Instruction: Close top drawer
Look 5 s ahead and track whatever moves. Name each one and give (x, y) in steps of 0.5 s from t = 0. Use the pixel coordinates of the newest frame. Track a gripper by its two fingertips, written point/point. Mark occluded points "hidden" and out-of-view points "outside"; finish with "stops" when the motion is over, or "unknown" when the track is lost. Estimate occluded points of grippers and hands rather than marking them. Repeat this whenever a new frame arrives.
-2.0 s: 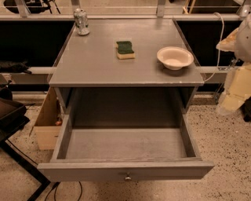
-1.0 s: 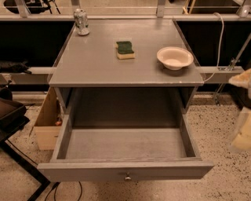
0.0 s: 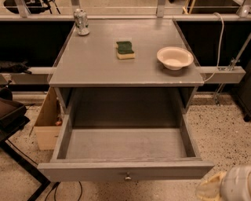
gray top drawer: (126, 139) (126, 139) (126, 139) (126, 139) (126, 137) (126, 132) (127, 124) (126, 120) (126, 116) (126, 113) (126, 109)
robot gripper with yellow fingers: (196, 189)/(197, 195) (190, 199)/(191, 199) (181, 199)/(181, 199) (166, 195)/(165, 198) (155, 183)/(154, 188) (150, 173)/(149, 177) (147, 163)/(146, 166) (145, 156)/(144, 159) (143, 145)/(143, 148) (142, 138)/(141, 141) (140, 132)/(140, 135)

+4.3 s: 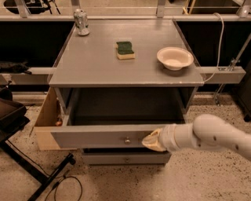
gray top drawer: (126, 115) (126, 110) (126, 106) (125, 102) (125, 101) (125, 99) stops
robot gripper with yellow fingers: (143, 141)/(142, 143) (141, 134)/(140, 137) (139, 128)/(138, 131) (138, 122)/(137, 129) (141, 117)/(137, 137) (143, 111)/(137, 144) (143, 111)/(135, 141) (136, 115)/(134, 124) (132, 113)/(131, 115) stops

